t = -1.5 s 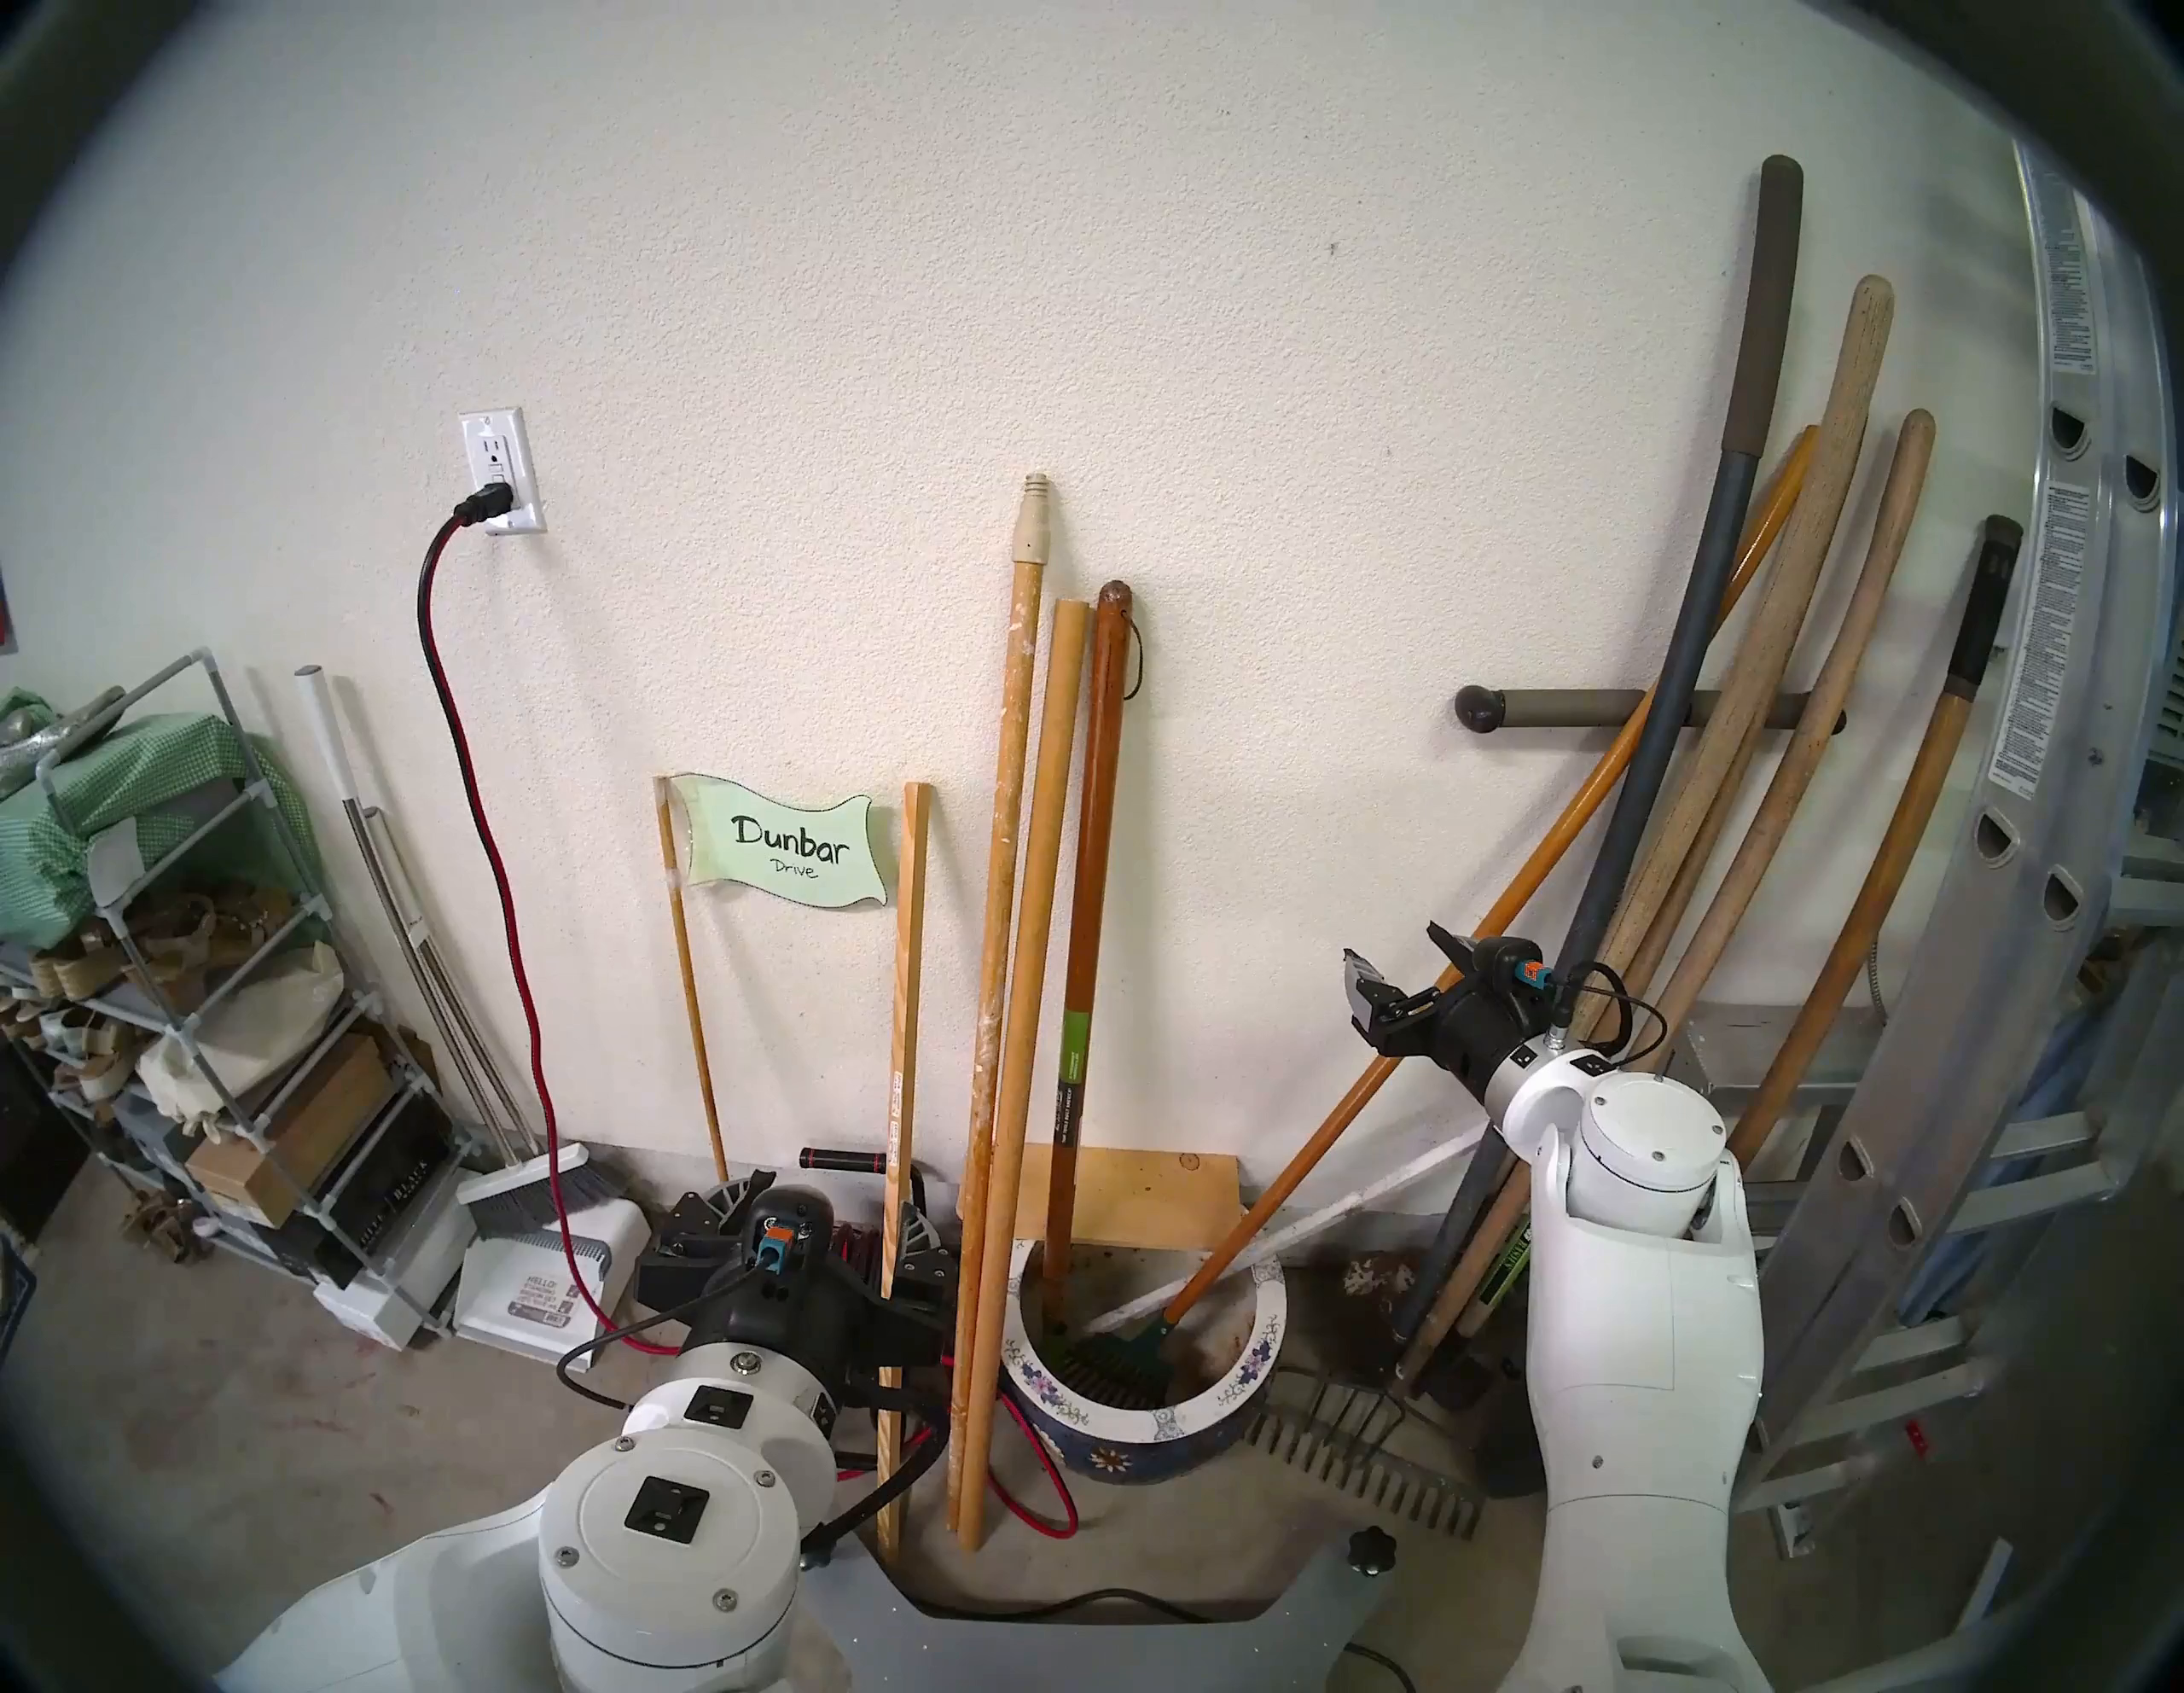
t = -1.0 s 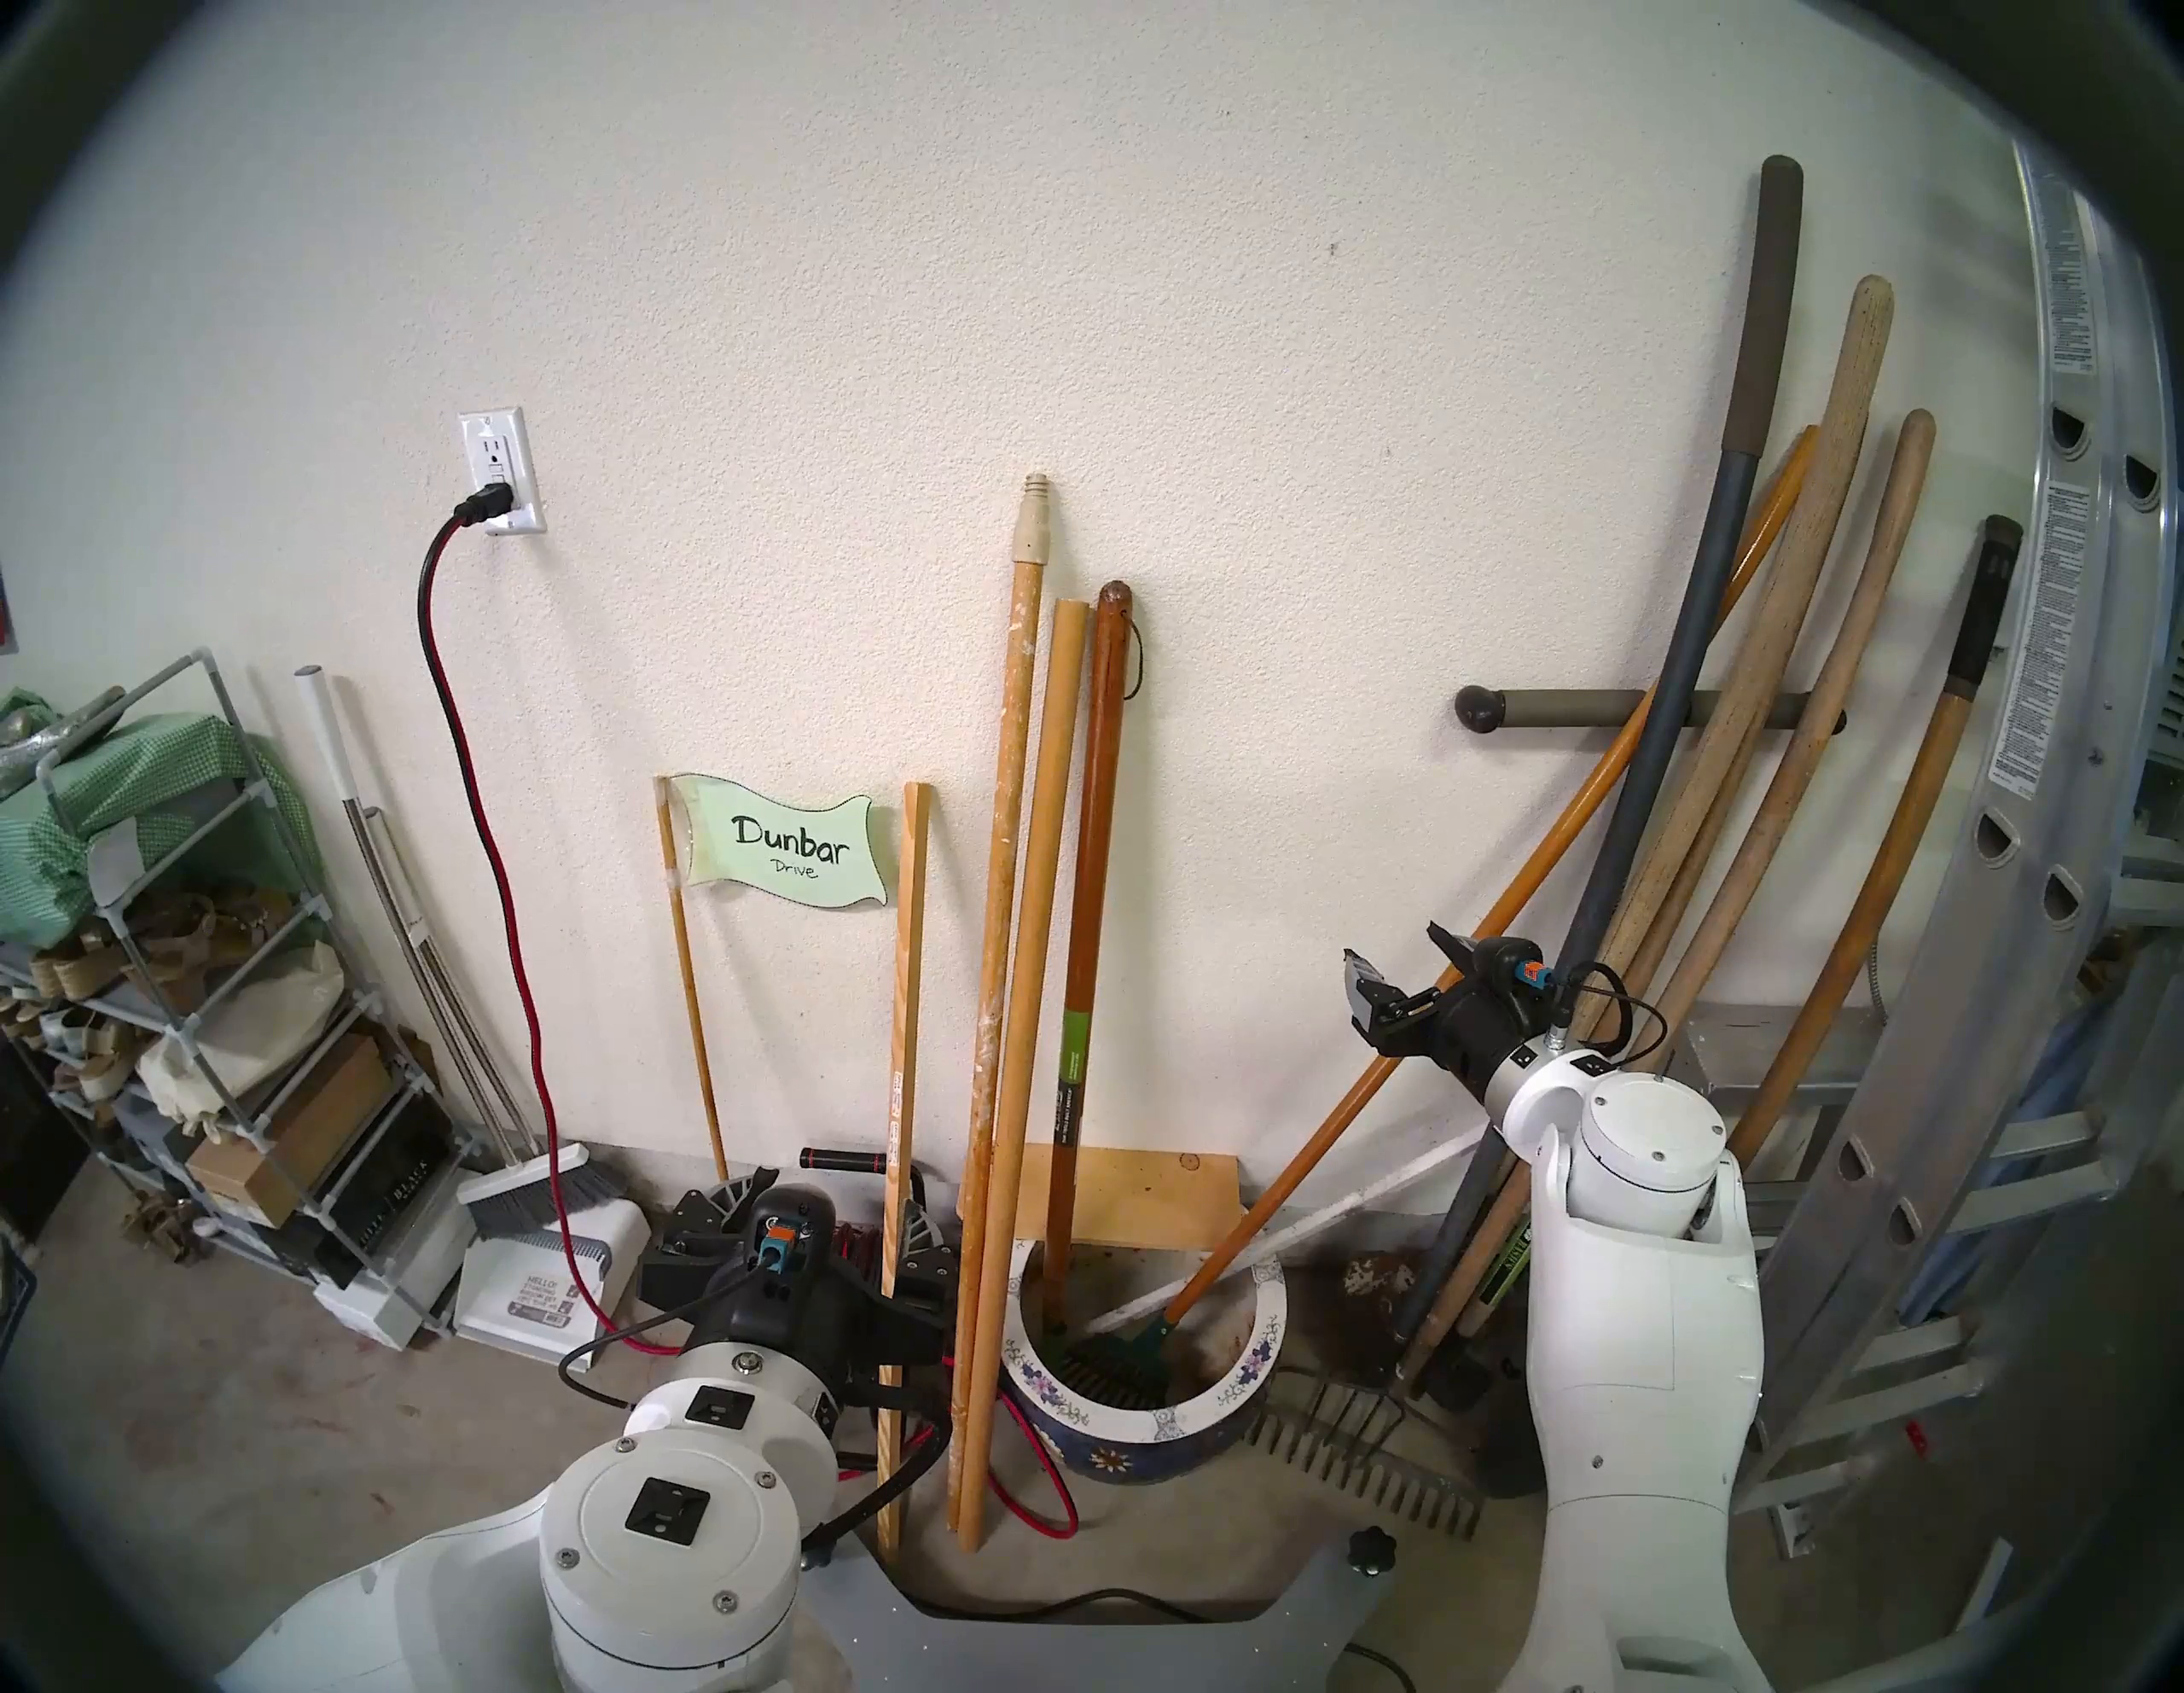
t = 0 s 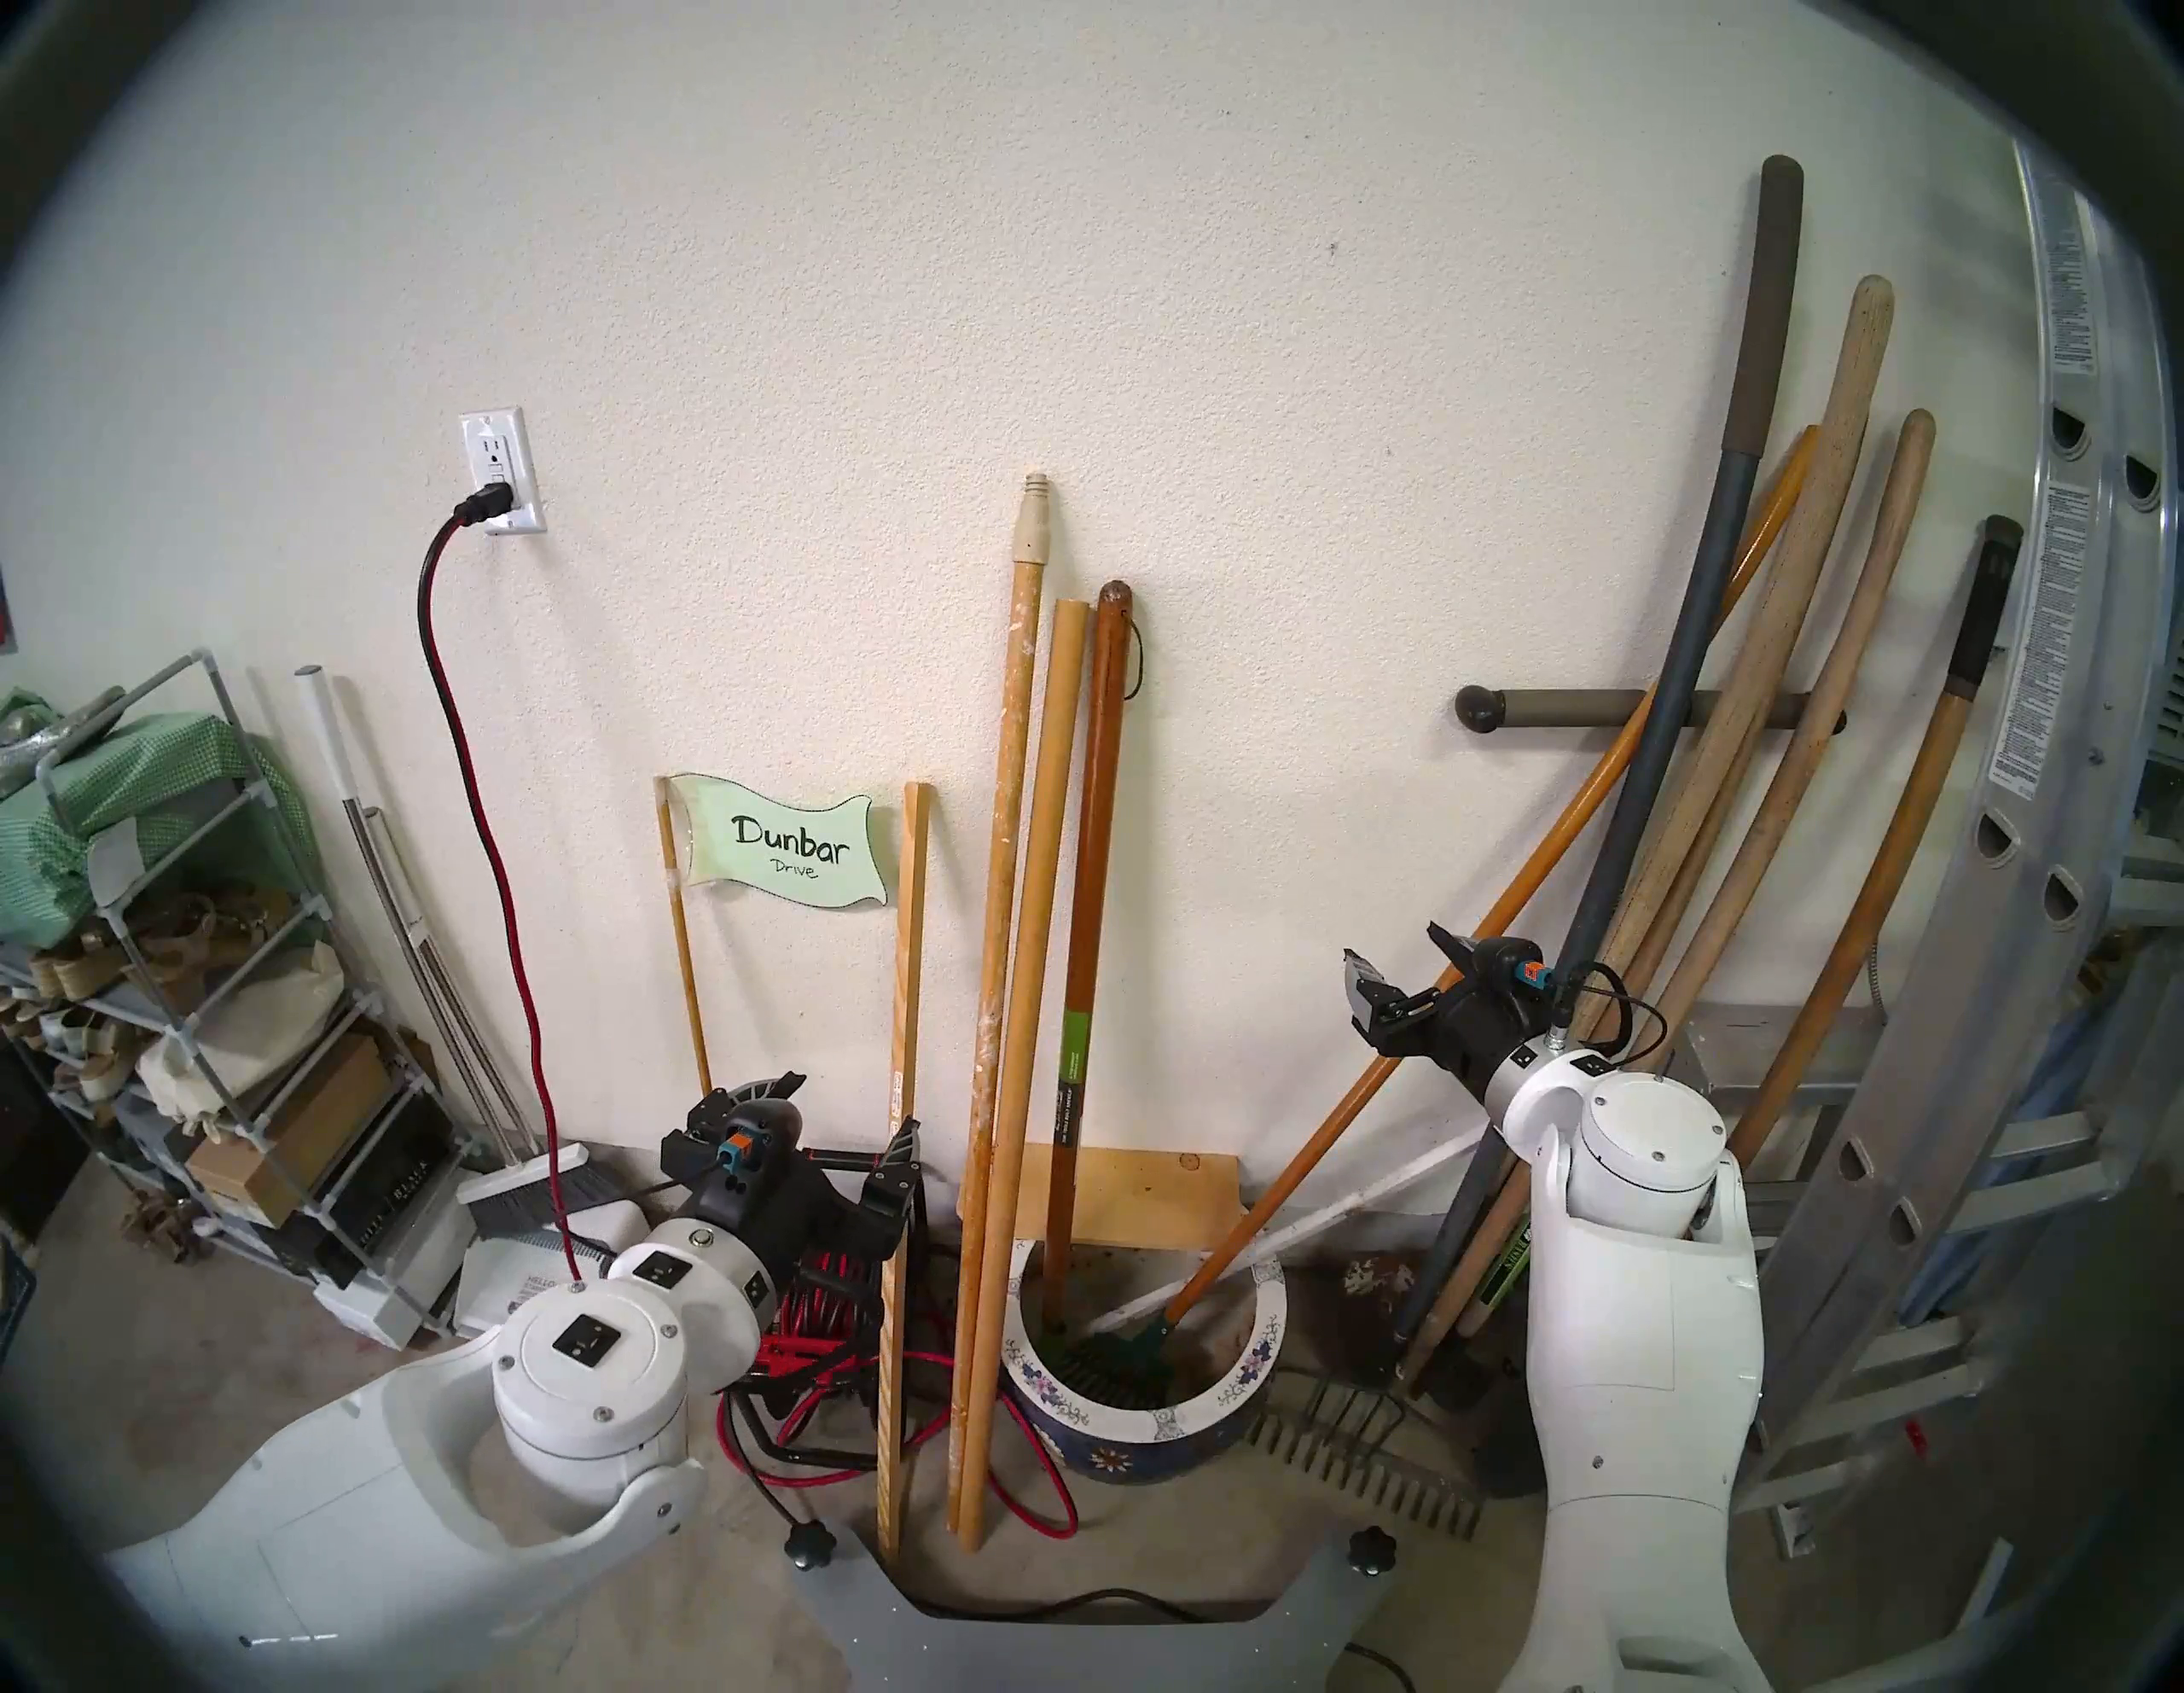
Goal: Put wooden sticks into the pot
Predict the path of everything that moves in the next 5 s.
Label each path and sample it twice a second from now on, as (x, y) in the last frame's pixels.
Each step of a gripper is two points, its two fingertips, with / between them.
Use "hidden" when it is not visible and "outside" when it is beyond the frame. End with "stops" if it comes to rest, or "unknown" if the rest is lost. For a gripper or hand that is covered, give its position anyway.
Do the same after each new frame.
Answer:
robot's left gripper: (803, 1083)/(909, 1121) (846, 1044)/(940, 1084) (894, 1036)/(979, 1076) (908, 1028)/(988, 1063) (916, 1026)/(992, 1055) (932, 1017)/(1005, 1045) (934, 1010)/(1005, 1038) (934, 1010)/(1005, 1037) (932, 1014)/(1002, 1041) (967, 1025)/(1001, 1038) (980, 1027)/(995, 1035)

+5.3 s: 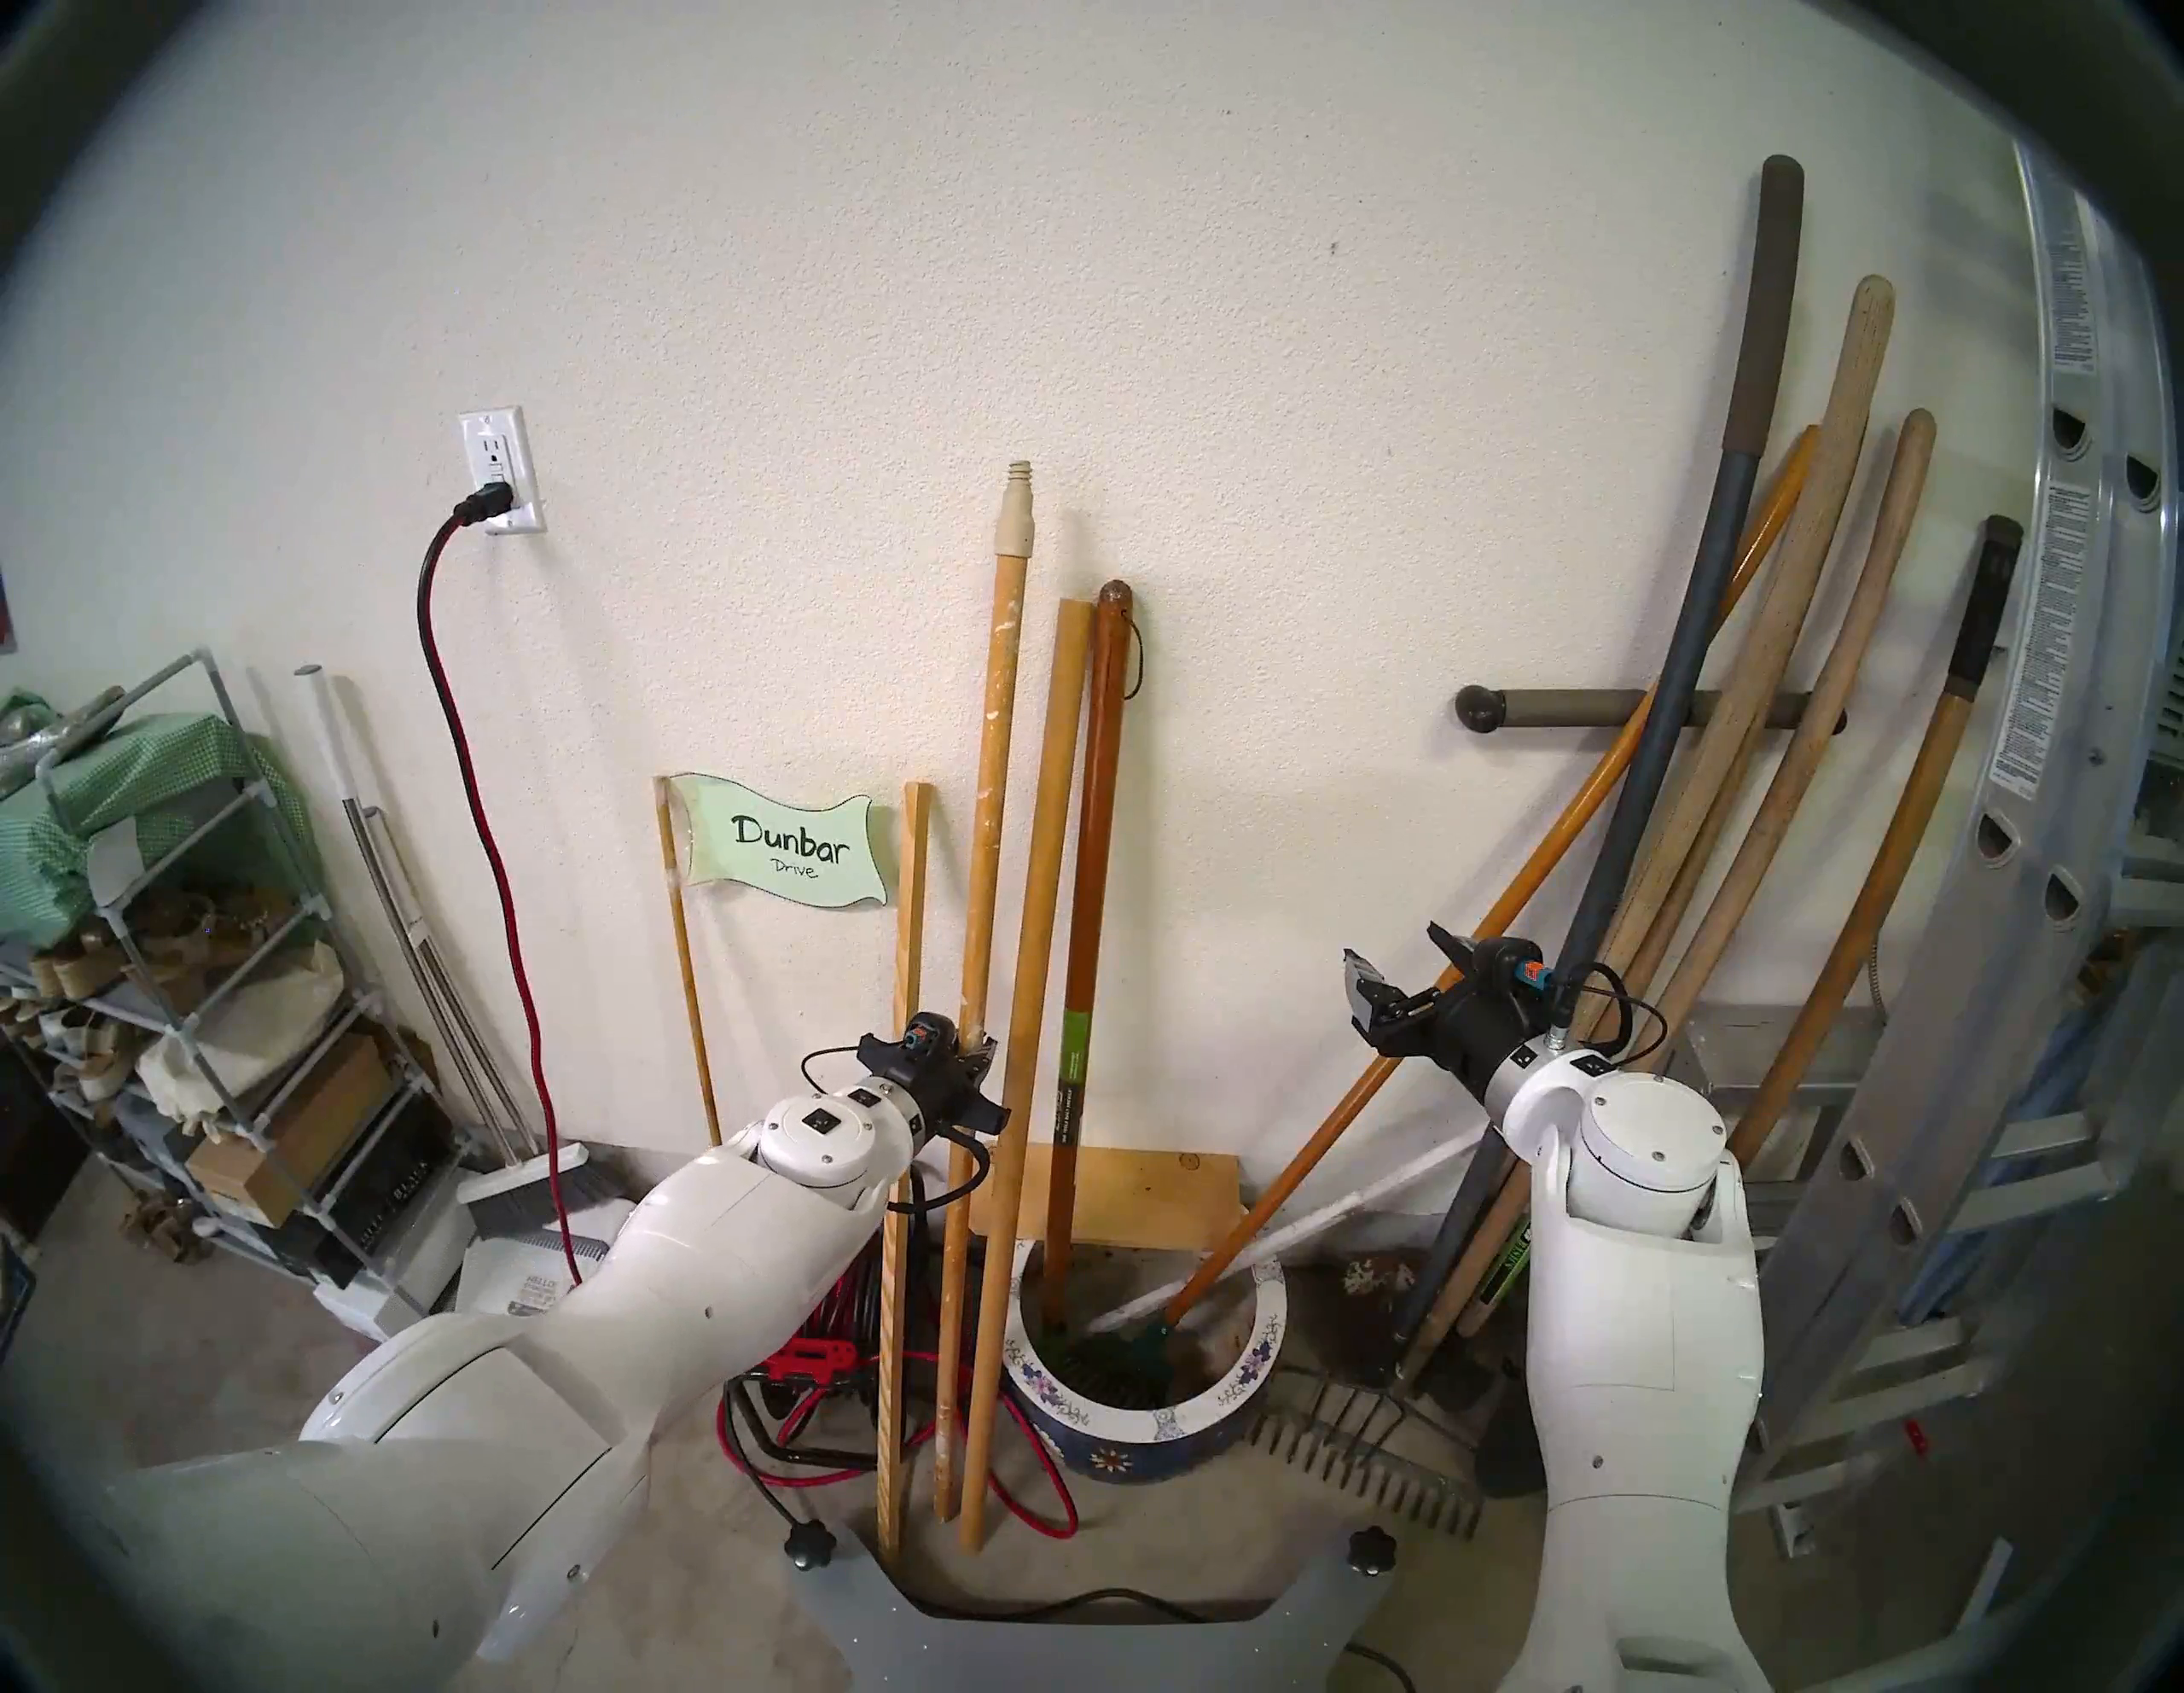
wooden stick with threaded tip: (973, 990) (969, 971) (964, 952) (973, 900) (1001, 840) (1024, 812) (1022, 856) (1024, 898) (1045, 899) (1081, 878) (1108, 856)
robot's left gripper: (977, 1034)/(993, 1042) (959, 1037)/(976, 1046) (962, 1012)/(978, 1021) (973, 1034)/(991, 1043) (998, 1030)/(1016, 1040) (1017, 1059)/(1037, 1070) (1017, 1106)/(1036, 1118) (1025, 1147)/(1046, 1160) (1011, 1134)/(1029, 1144) (1054, 1106)/(1072, 1116) (1020, 1051)/(1066, 1075)
robot's right gripper: (1431, 937)/(1348, 955) (1431, 937)/(1348, 955) (1431, 937)/(1348, 955) (1358, 950)/(1280, 975) (1245, 977)/(1175, 1017) (1150, 1017)/(1087, 1071) (1071, 1038)/(1011, 1104) (1009, 1050)/(945, 1114) (980, 1075)/(970, 1084) (1034, 1043)/(1022, 1051) (1019, 1044)/(1008, 1051)

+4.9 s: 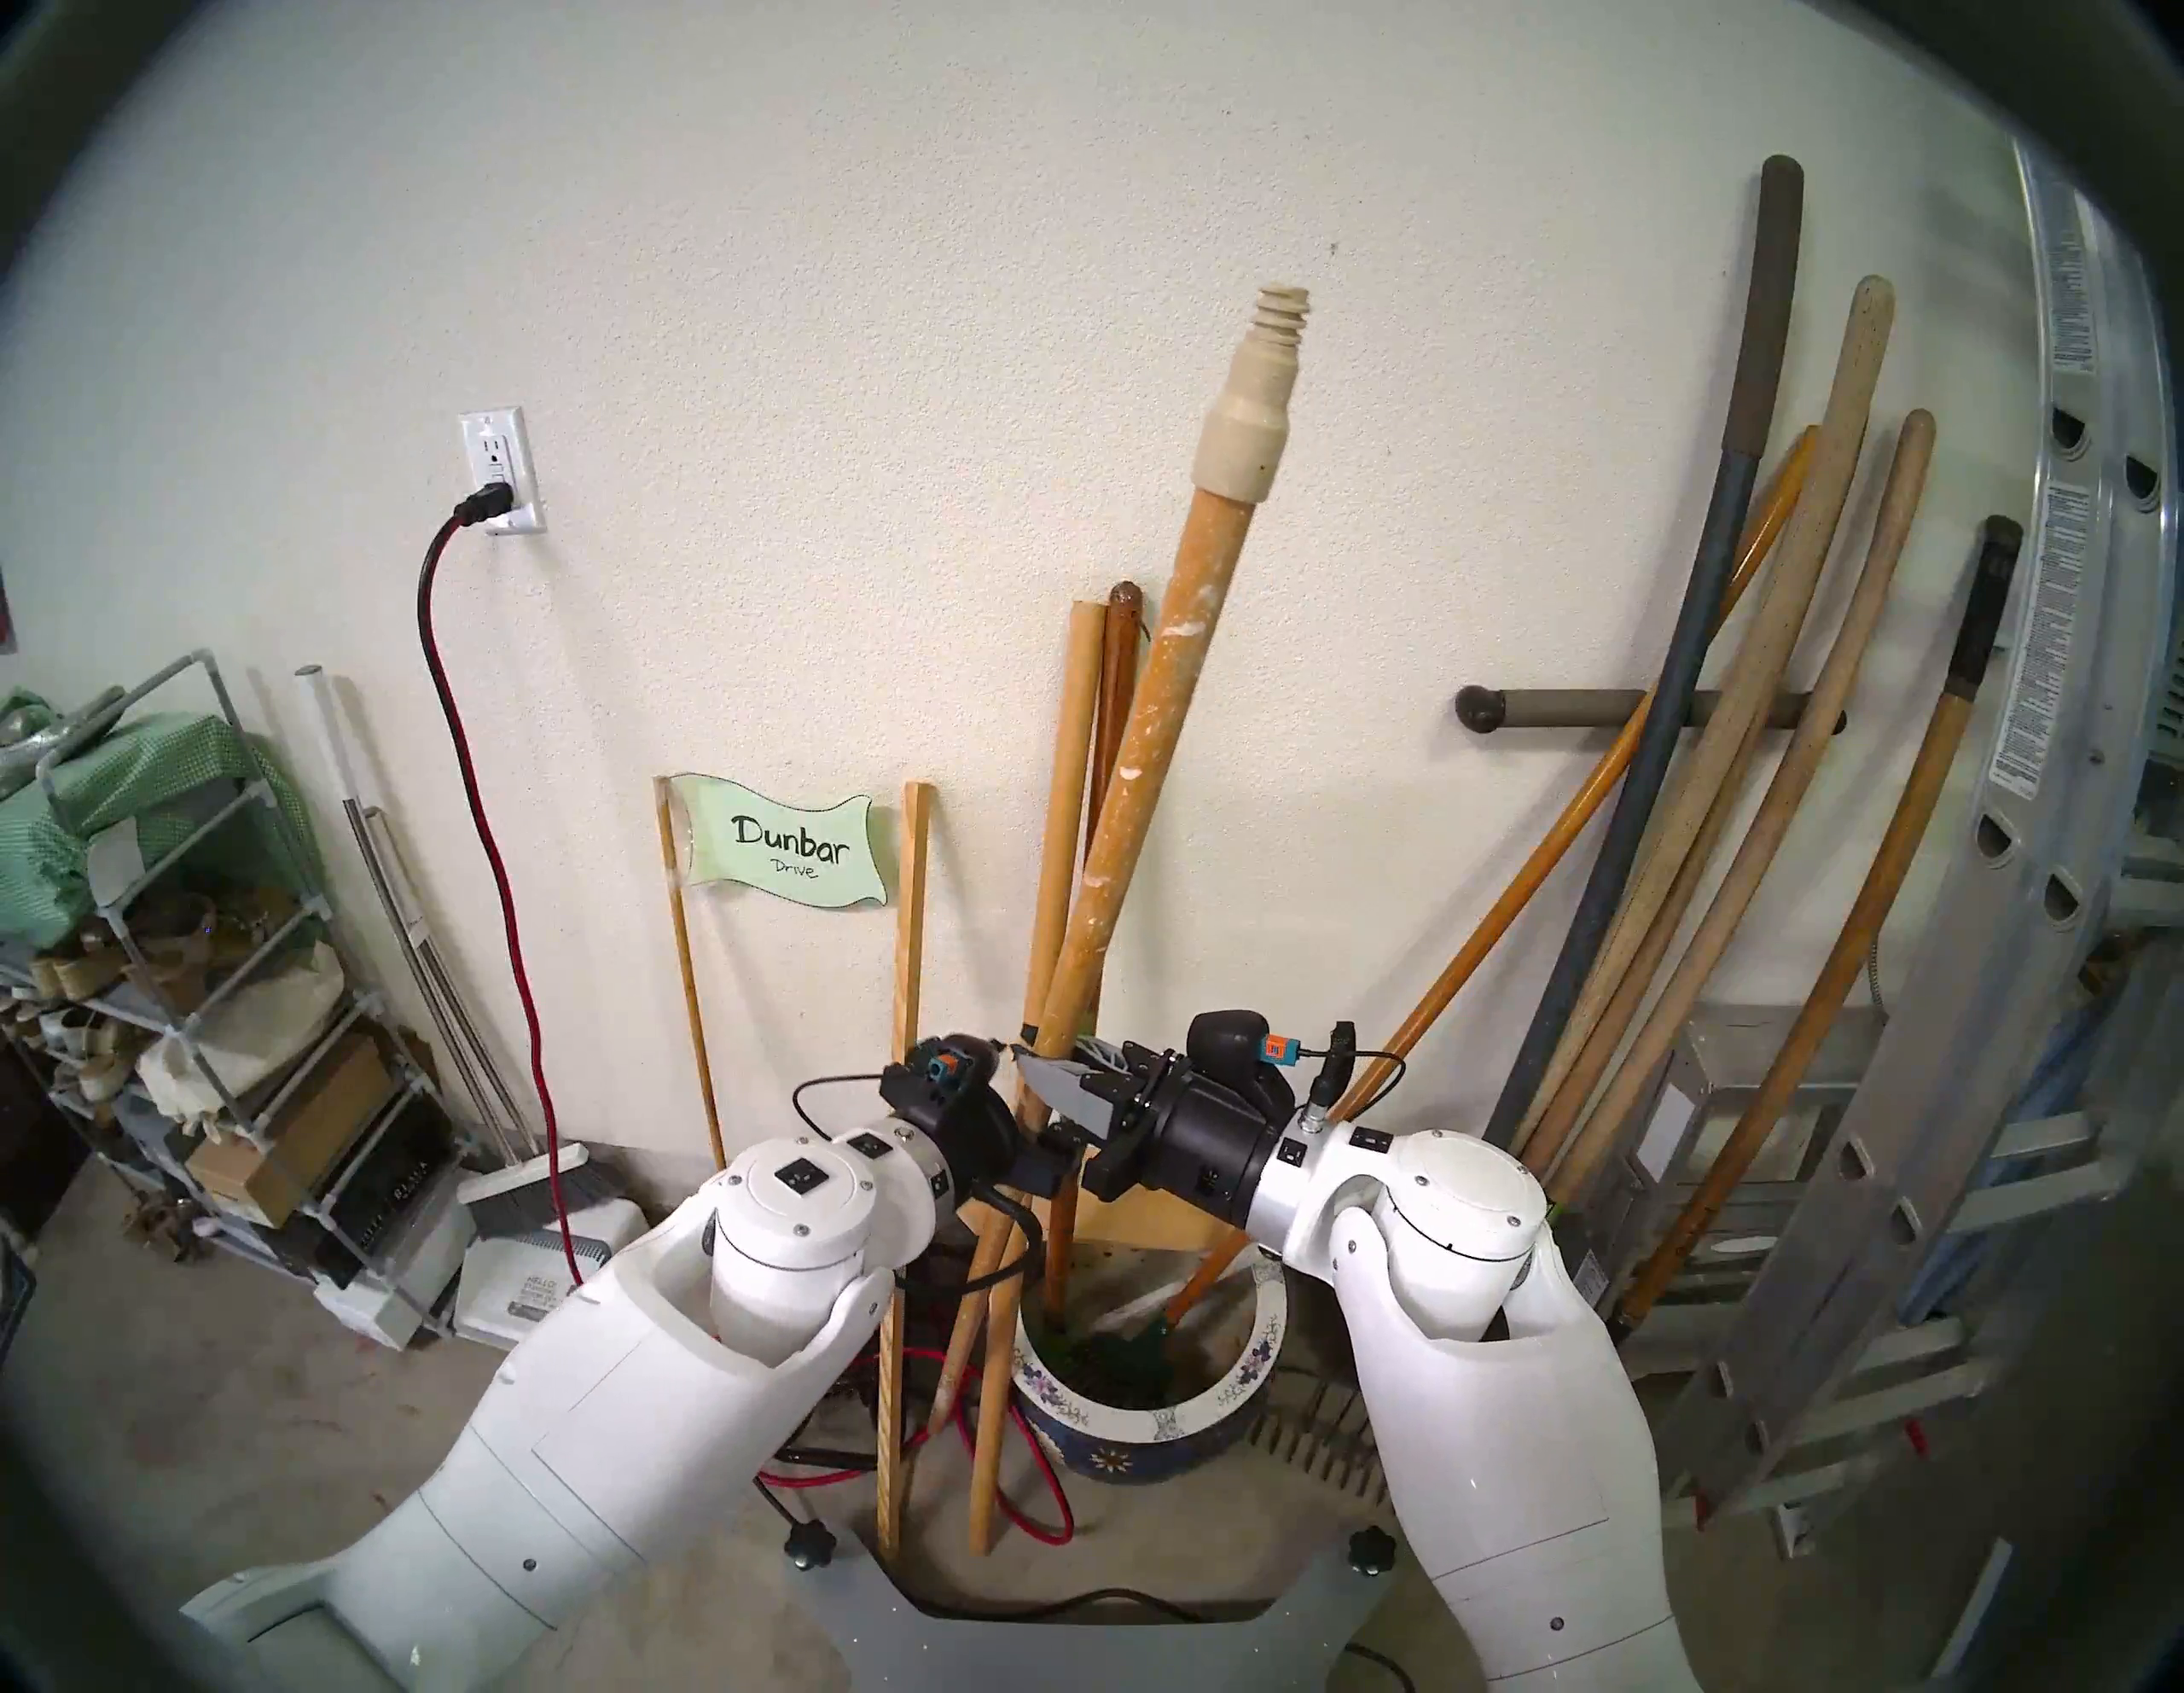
wooden stick with threaded tip: (1109, 860) (1104, 841) (1064, 861) (1014, 893) (1019, 869) (1028, 846) (1037, 823) (1036, 819) (1035, 815) (1037, 807) (1054, 781)
robot's left gripper: (1032, 1063)/(1055, 1075) (992, 1026)/(1079, 1066) (981, 1001)/(1071, 1037) (946, 968)/(1038, 997) (971, 1014)/(1054, 1039) (970, 1024)/(1055, 1048) (961, 1015)/(1047, 1035) (963, 1024)/(1051, 1044) (967, 1043)/(1053, 1064) (968, 1084)/(1057, 1109) (971, 1152)/(1068, 1184)
robot's right gripper: (1020, 1047)/(1009, 1055) (1017, 1017)/(1006, 1024) (1009, 994)/(999, 1000) (974, 968)/(963, 973) (999, 918)/(987, 922) (1012, 890)/(1001, 893) (1006, 877)/(995, 881) (1006, 867)/(995, 871) stops

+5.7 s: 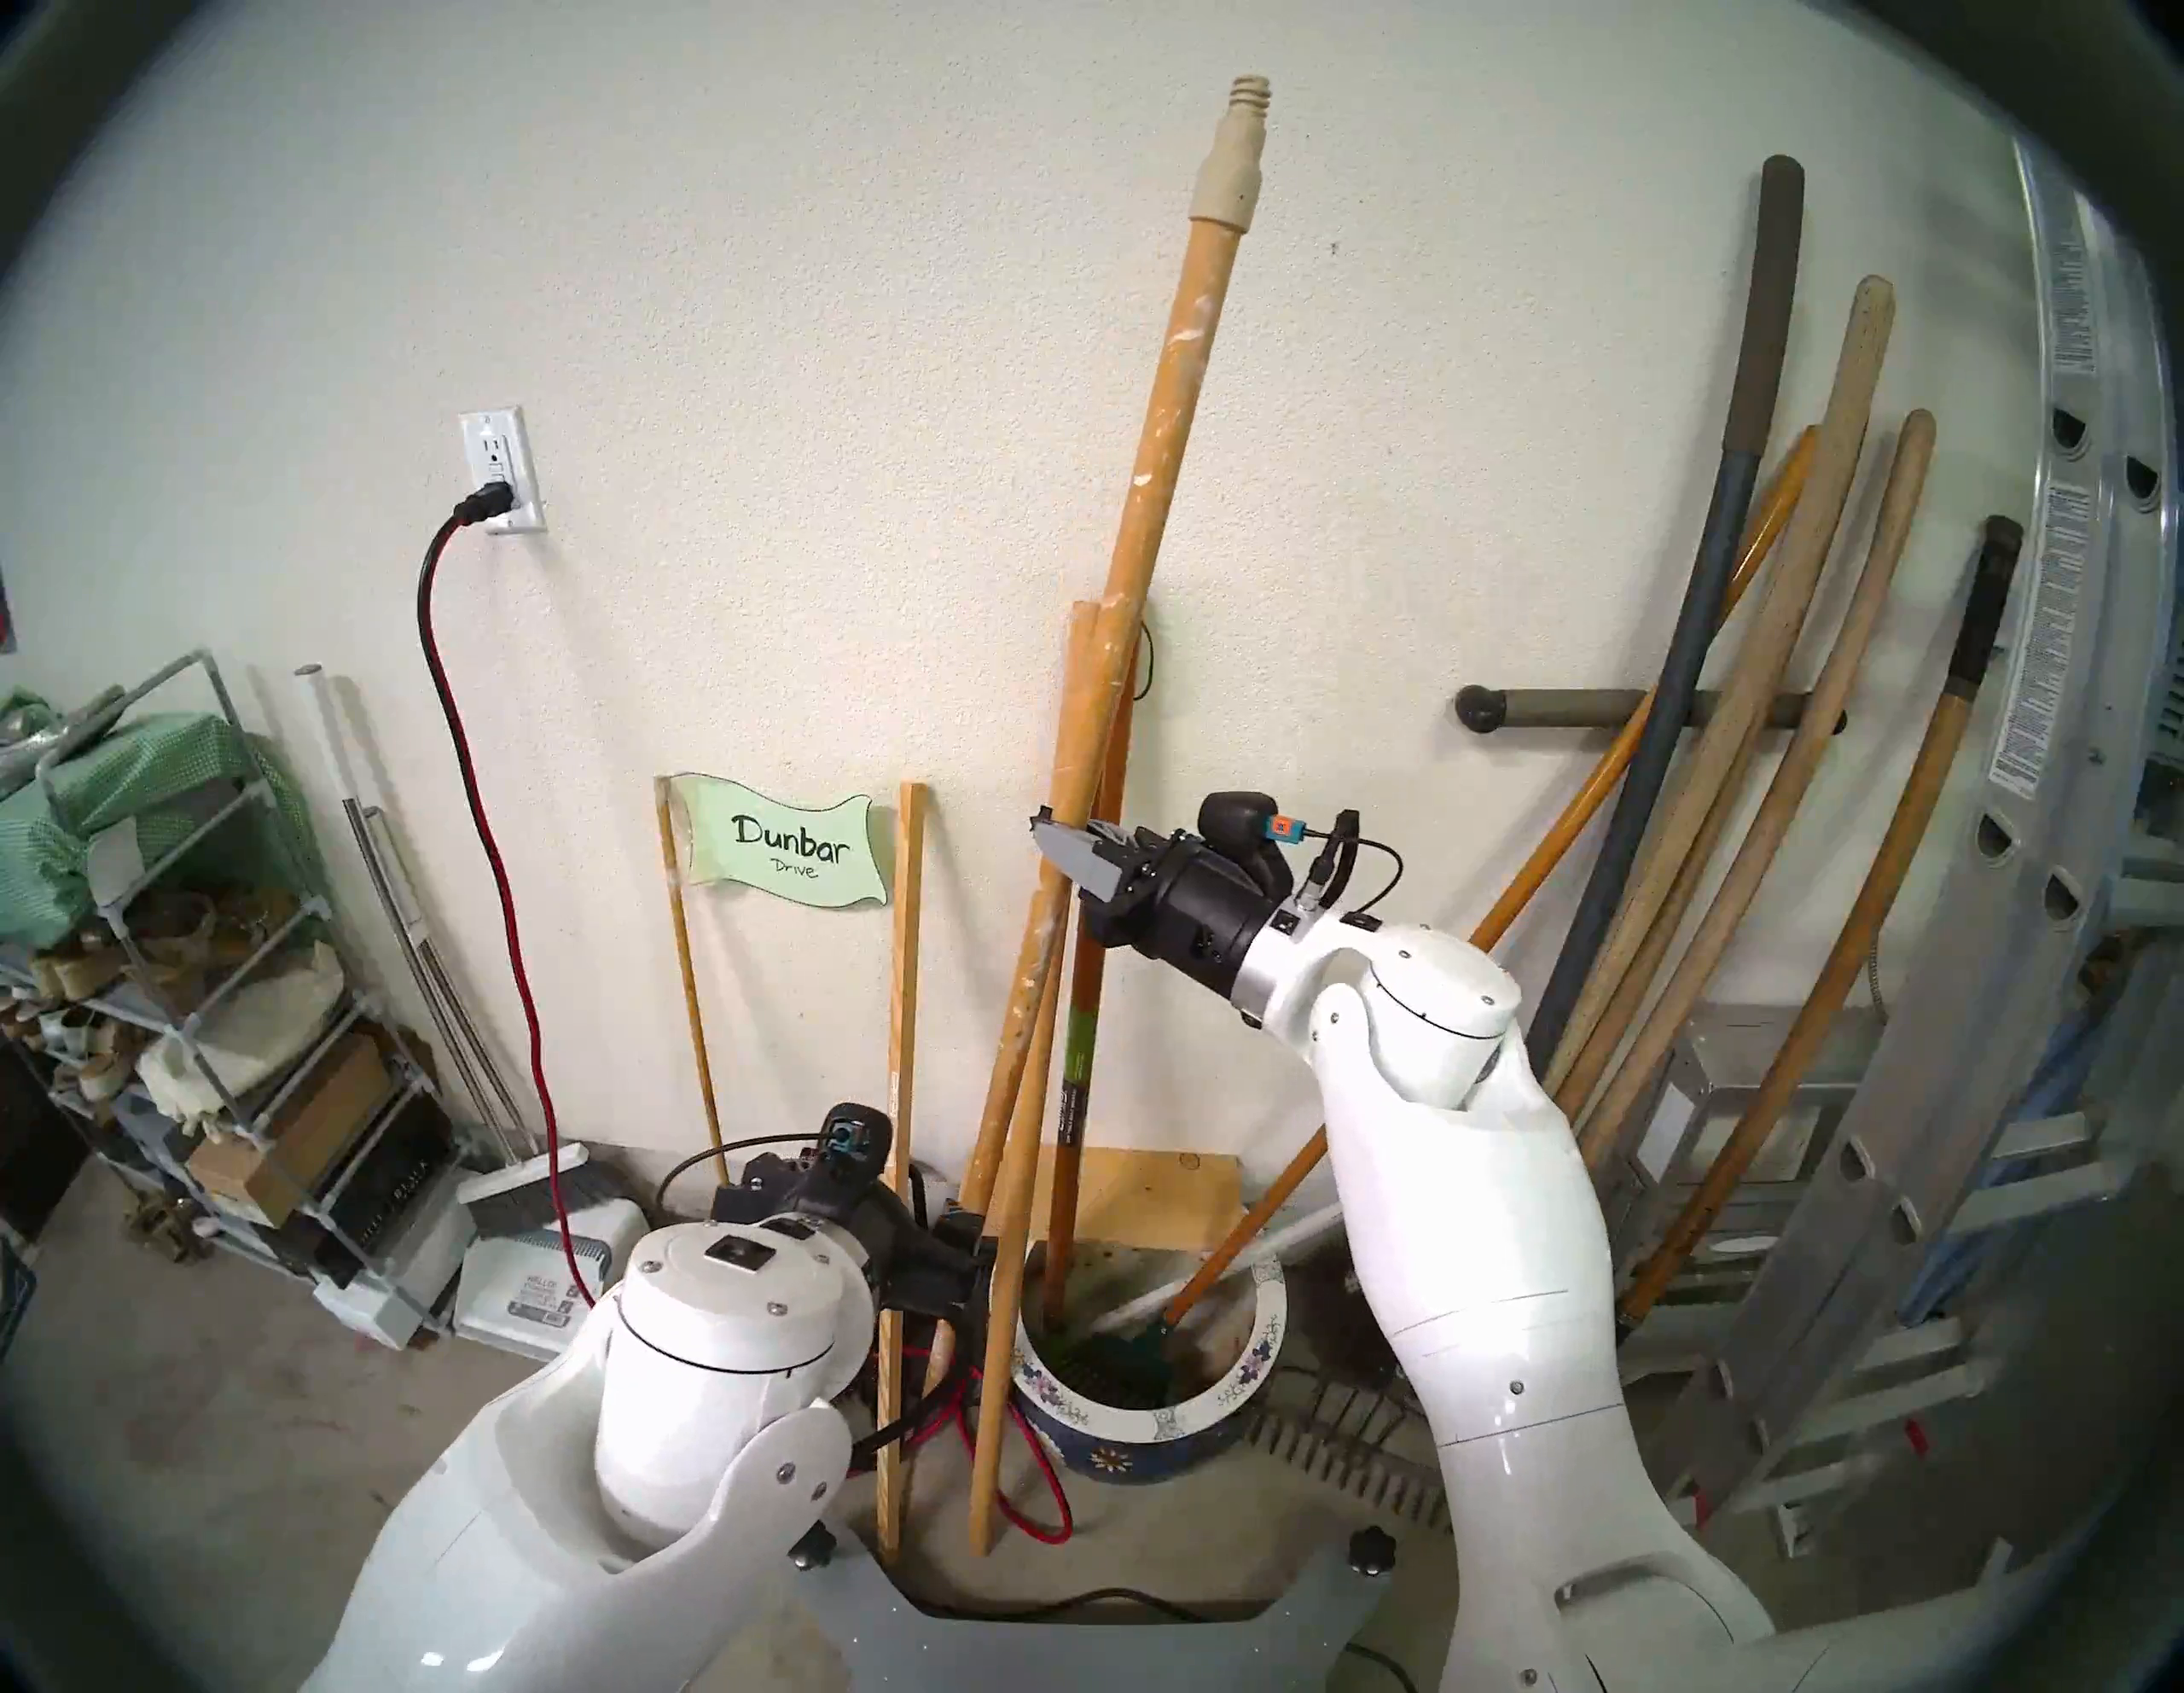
wooden stick with threaded tip: (1078, 744) (1186, 705) (1282, 677) (1358, 628) (1382, 625) (1357, 686) (1305, 781) (1259, 870) (1256, 902) stops
robot's left gripper: (829, 1177)/(940, 1208) (766, 1220)/(885, 1244) (757, 1256)/(878, 1275) (755, 1271)/(876, 1290) (750, 1271)/(870, 1294) (749, 1266)/(869, 1290) (750, 1263)/(870, 1290) (755, 1261)/(874, 1291) stops
robot's right gripper: (1048, 819)/(1038, 823) (1132, 796)/(1123, 800) (1251, 732)/(1242, 734) (1321, 656)/(1312, 656) (1351, 654)/(1341, 655) (1323, 747)/(1313, 749) (1261, 868)/(1250, 871) (1241, 916)/(1231, 919) (1246, 911)/(1235, 913) (1246, 897)/(1236, 897) (1235, 891)/(1225, 892)

